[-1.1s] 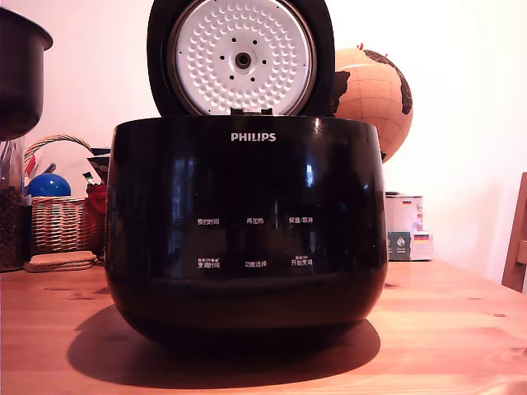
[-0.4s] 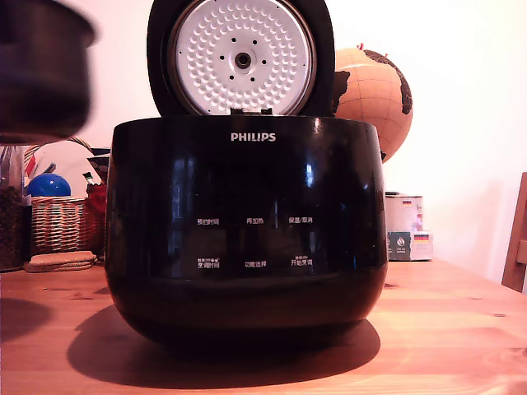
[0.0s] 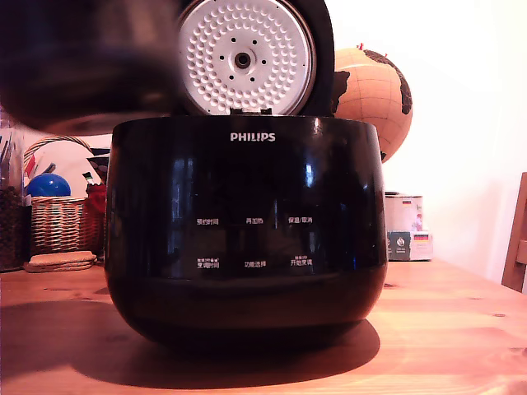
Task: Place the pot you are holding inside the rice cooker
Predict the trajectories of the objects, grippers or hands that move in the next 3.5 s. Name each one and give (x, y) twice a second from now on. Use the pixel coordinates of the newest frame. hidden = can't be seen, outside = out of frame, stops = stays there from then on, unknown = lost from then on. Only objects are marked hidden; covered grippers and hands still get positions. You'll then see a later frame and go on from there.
black inner cooking pot: (86, 51) (188, 12) (224, 45) (236, 74) (238, 110) (240, 118) hidden hidden

